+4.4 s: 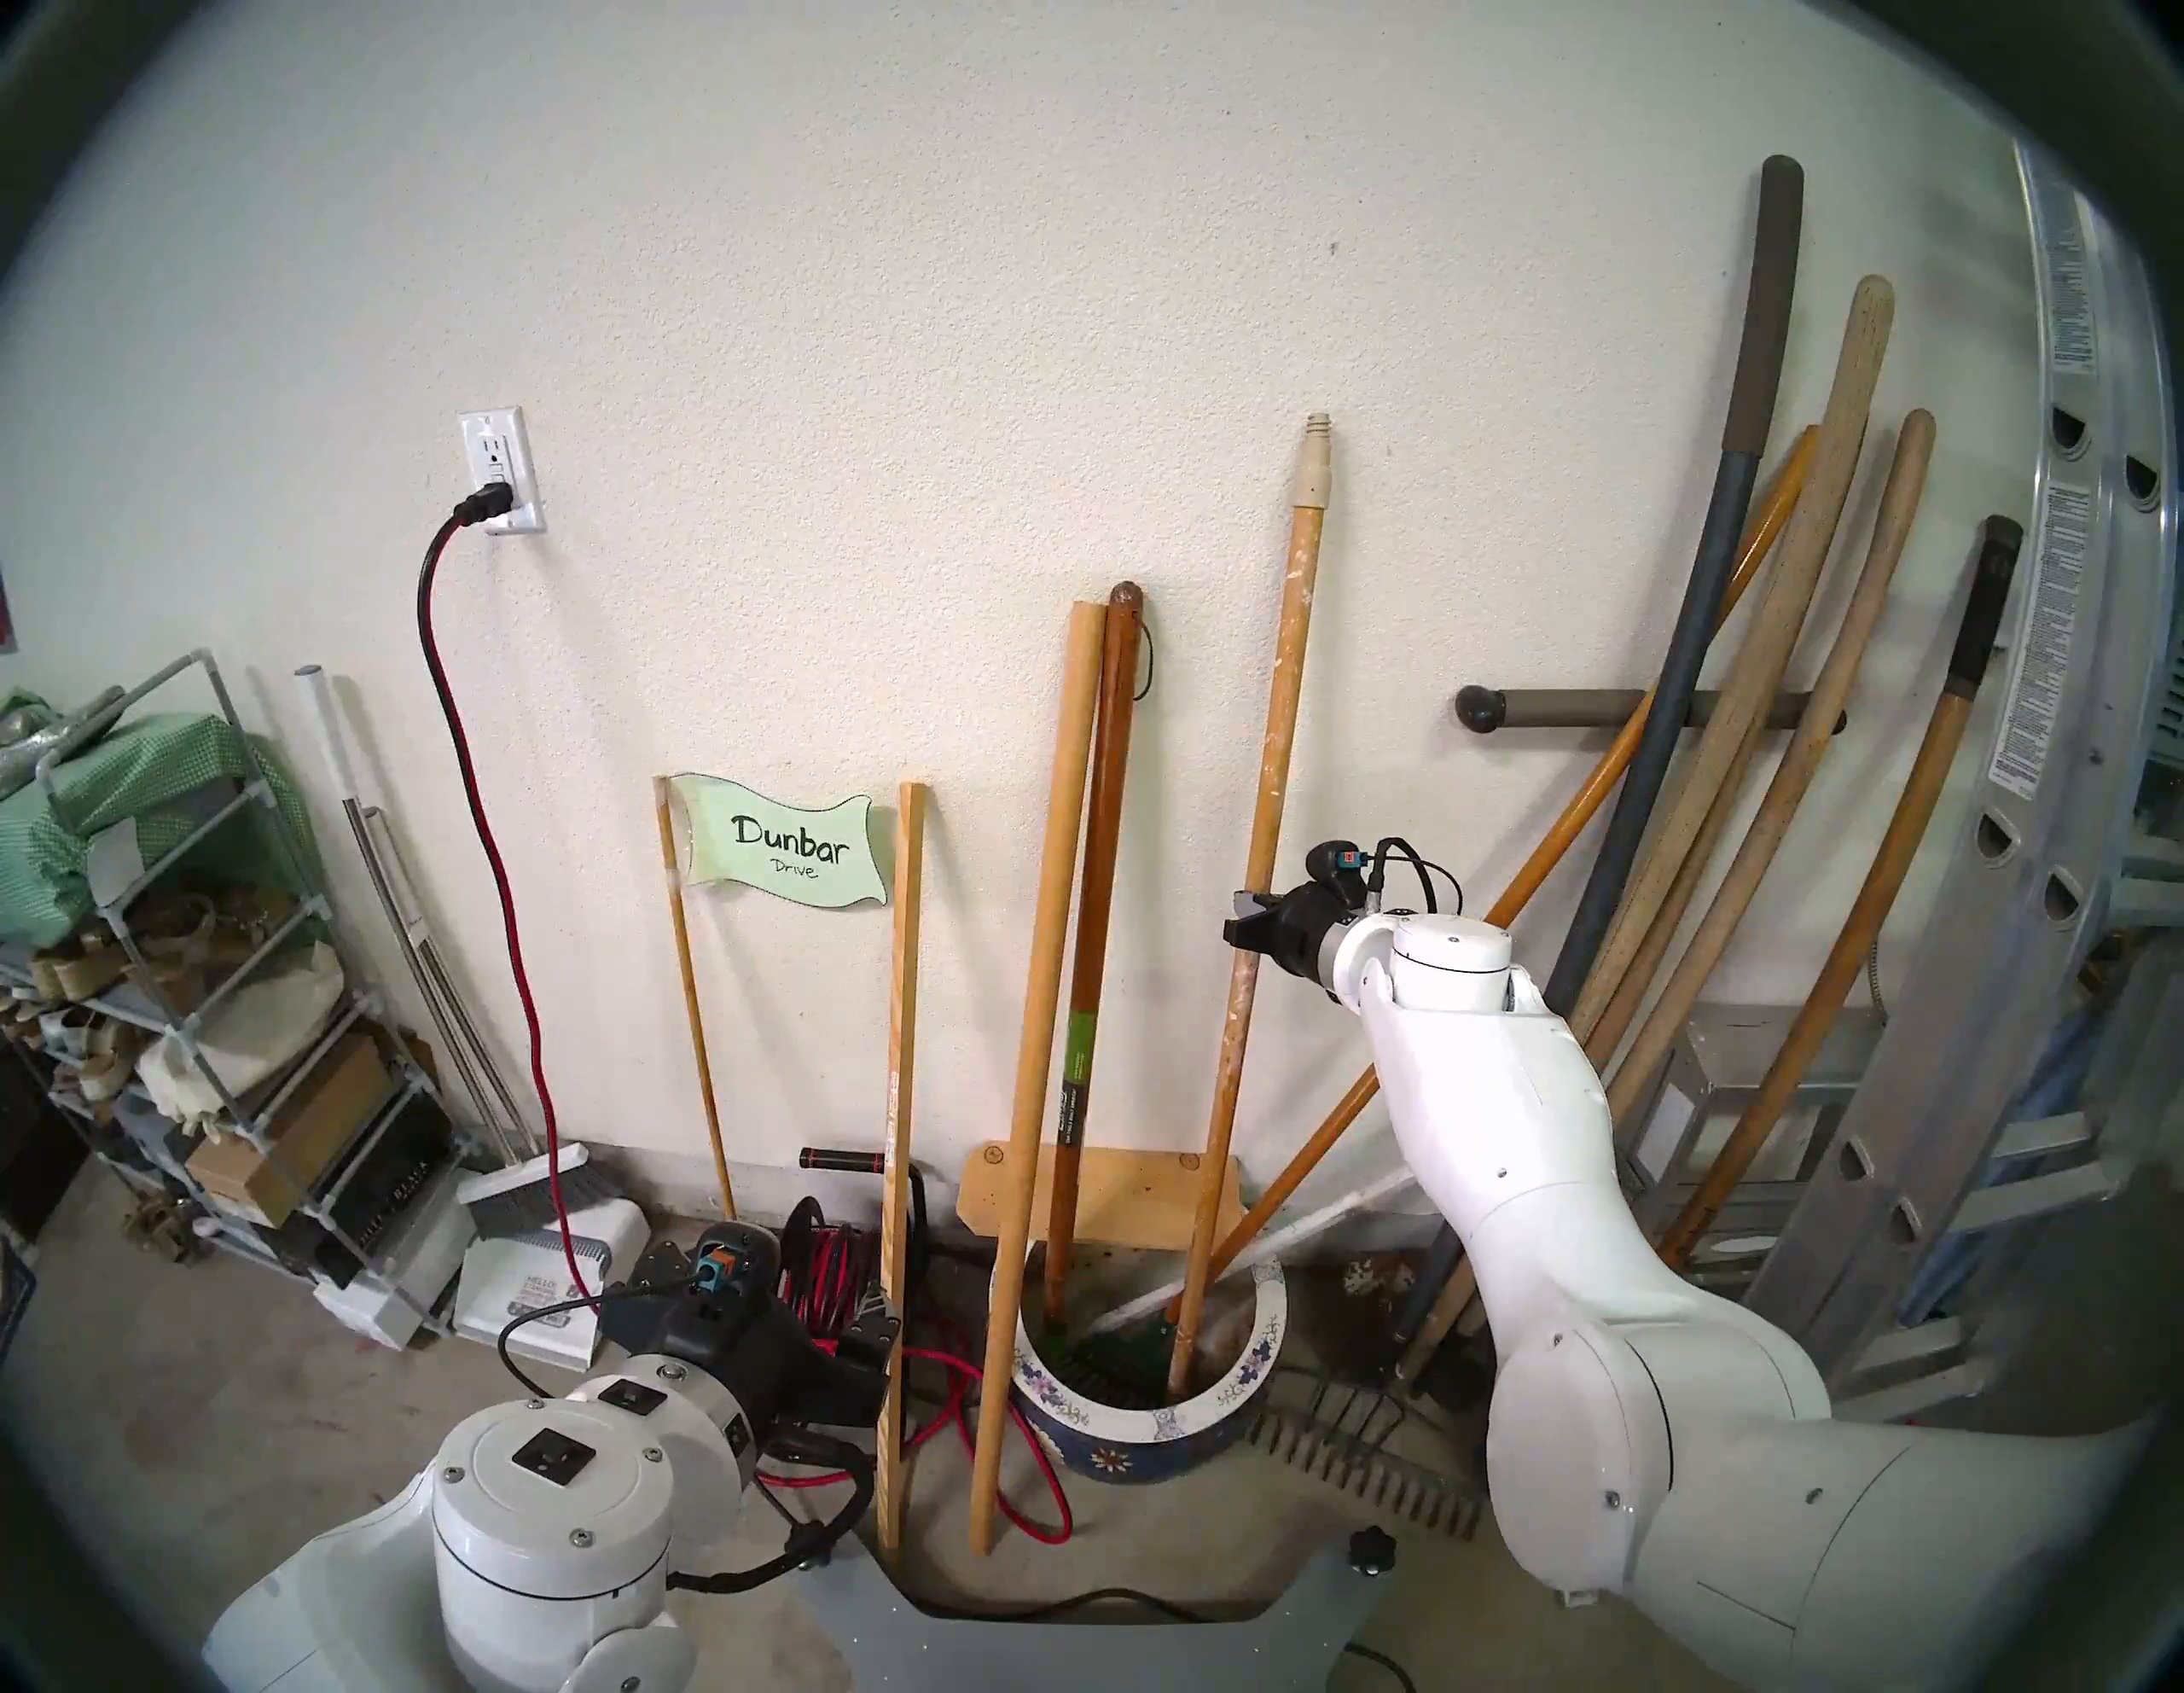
robot's left gripper: (757, 1249)/(875, 1287) (751, 1246)/(869, 1283) (754, 1246)/(873, 1284) (757, 1248)/(875, 1287) (756, 1249)/(874, 1287) (757, 1249)/(875, 1286) (762, 1244)/(880, 1281) (811, 1237)/(923, 1269) (875, 1193)/(980, 1221) (917, 1167)/(1015, 1189) (956, 1132)/(1047, 1152)
robot's right gripper: (1248, 898)/(1237, 899) (1237, 892)/(1227, 893) (1256, 882)/(1233, 884) (1274, 869)/(1209, 874) (1268, 871)/(1206, 882) (1309, 893)/(1248, 912) (1347, 886)/(1287, 911) (1345, 941)/(1282, 969) (1372, 960)/(1305, 986) (1386, 962)/(1315, 985) (1390, 958)/(1317, 980)

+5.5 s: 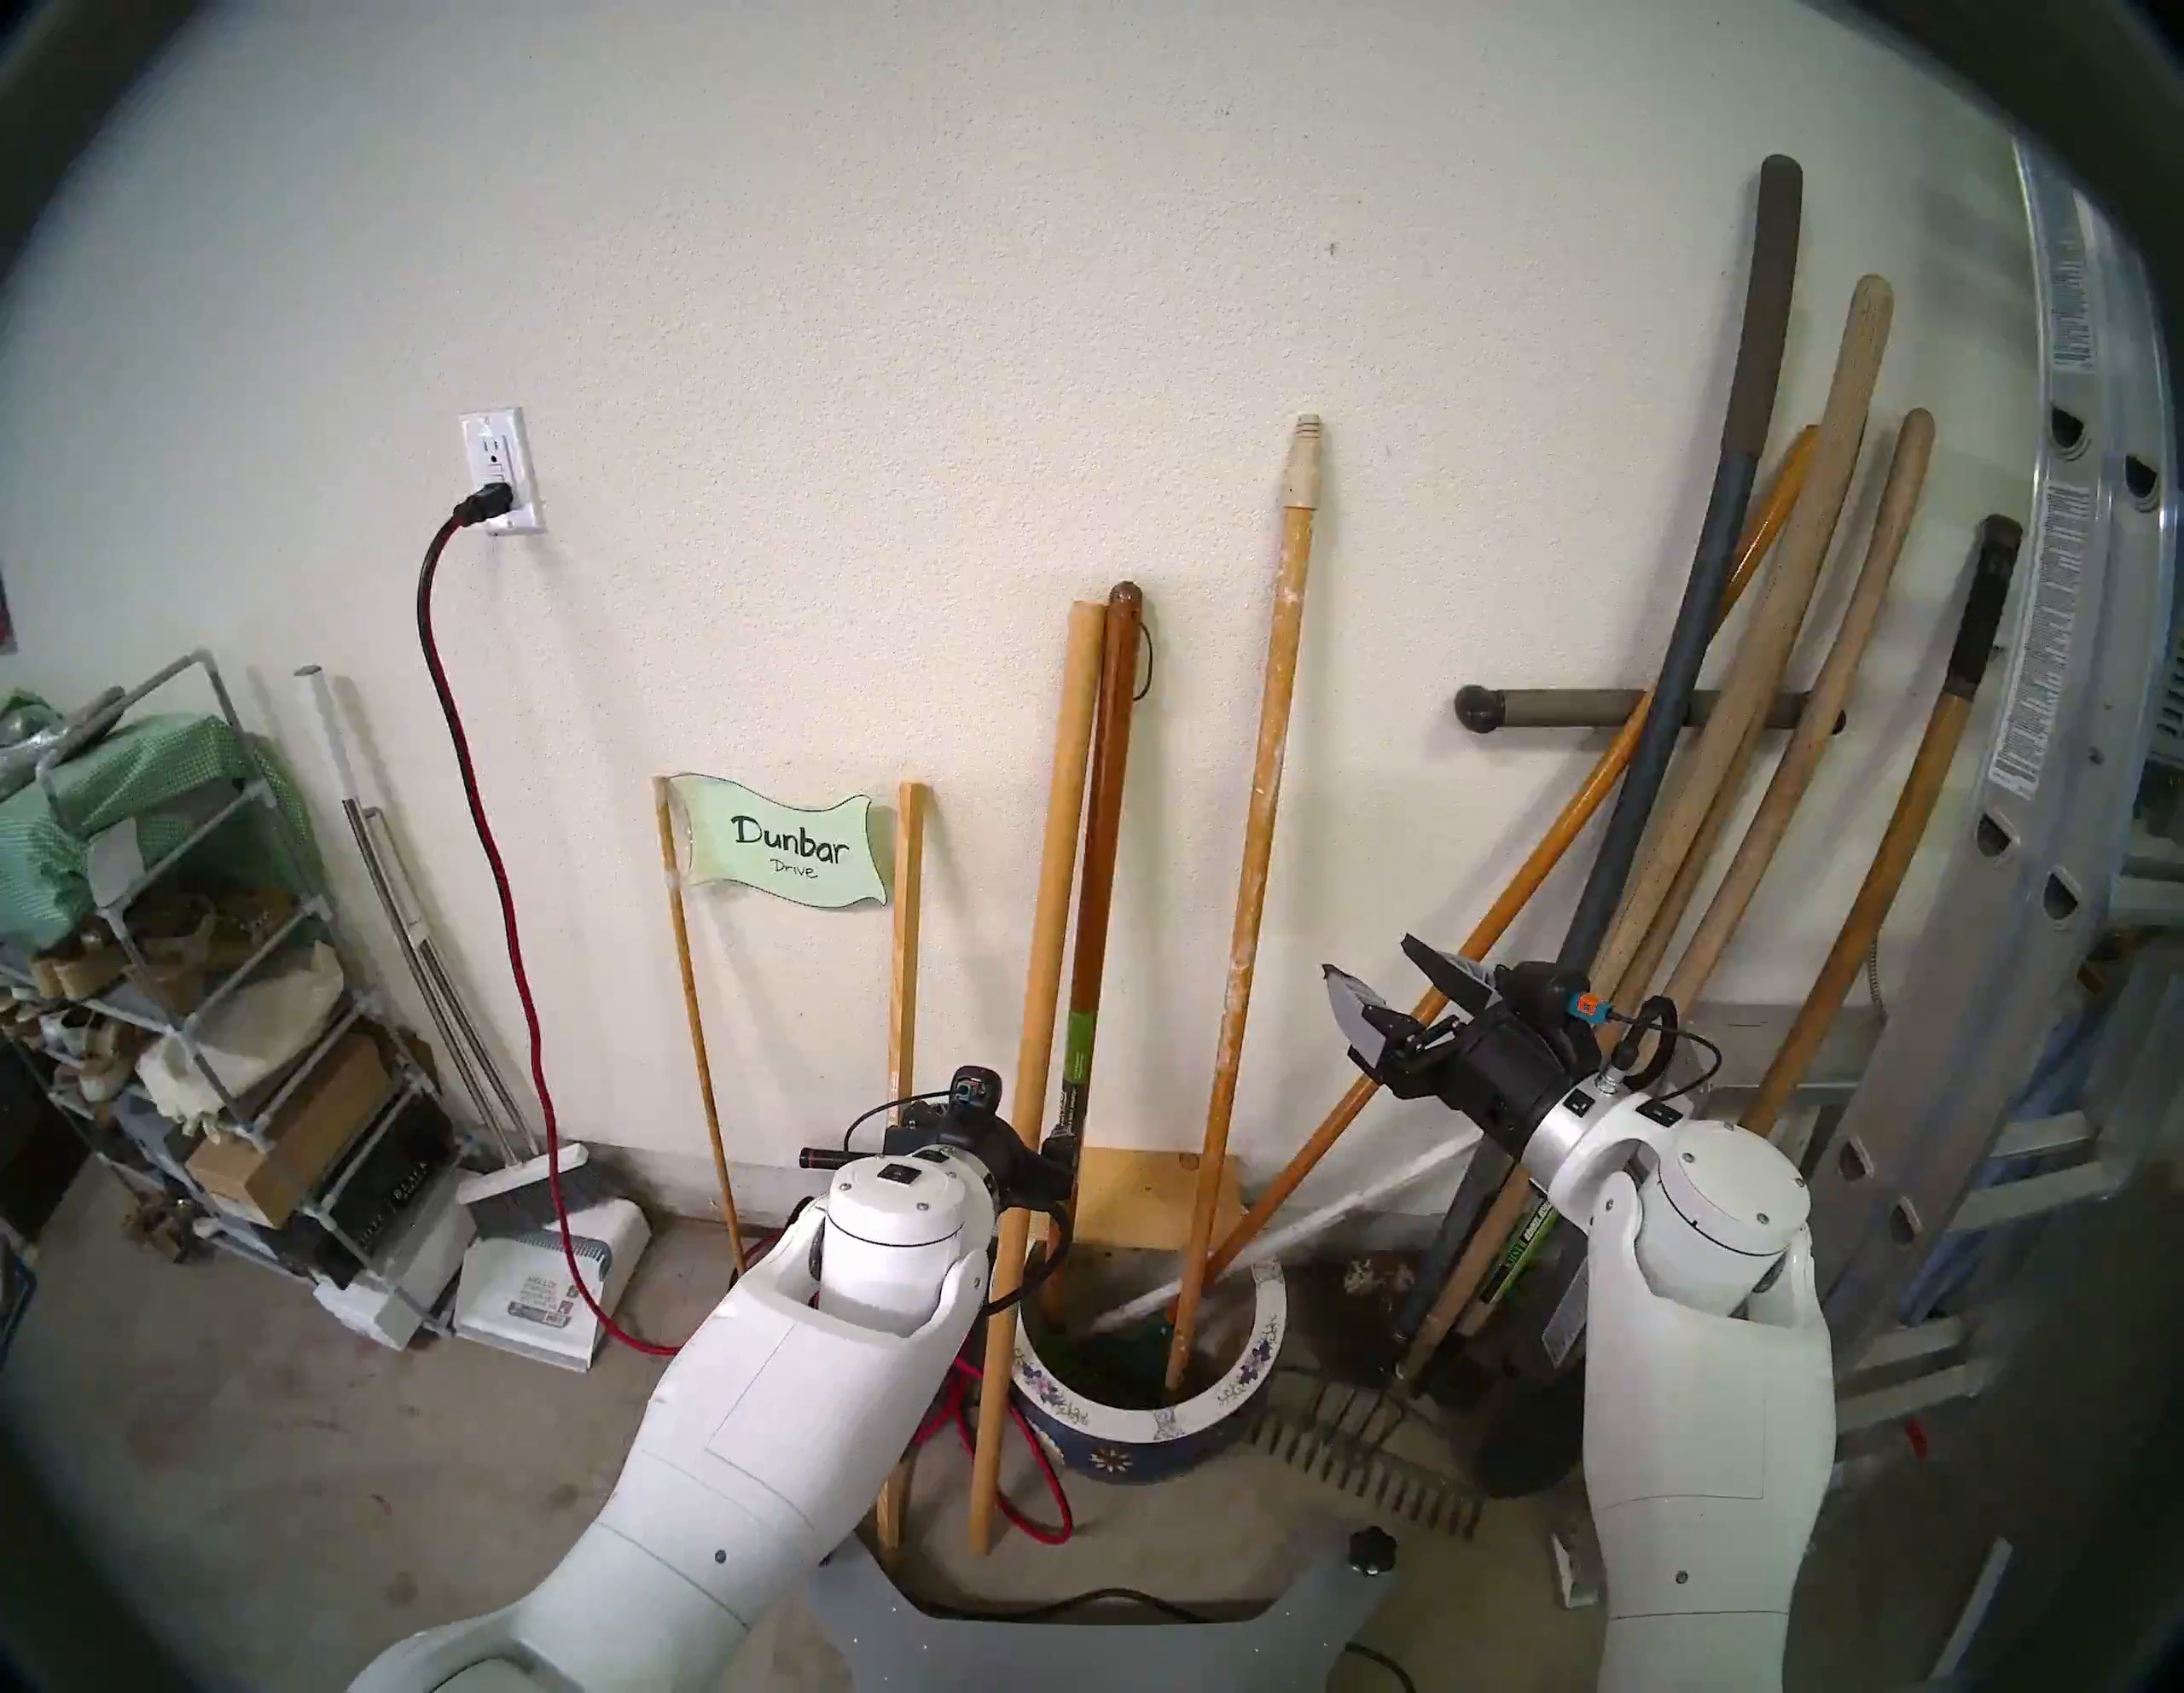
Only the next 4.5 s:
robot's left gripper: (972, 1109)/(1056, 1127) (977, 1072)/(1057, 1089) (985, 1050)/(1060, 1069) (1027, 1052)/(1048, 1057) (1031, 1048)/(1053, 1052) (1033, 1059)/(1056, 1063) (1058, 1085)/(1082, 1090) (1041, 1108)/(1065, 1113) (1036, 1150)/(1061, 1156) (994, 1189)/(1022, 1195)
robot's right gripper: (1406, 951)/(1329, 971) (1413, 947)/(1333, 965) (1419, 944)/(1338, 960) (1429, 933)/(1348, 947) (1398, 954)/(1320, 970) (1348, 972)/(1274, 991) (1286, 996)/(1216, 1015) (1269, 1001)/(1200, 1021) (1212, 1028)/(1145, 1050) (1143, 1023)/(1078, 1056)

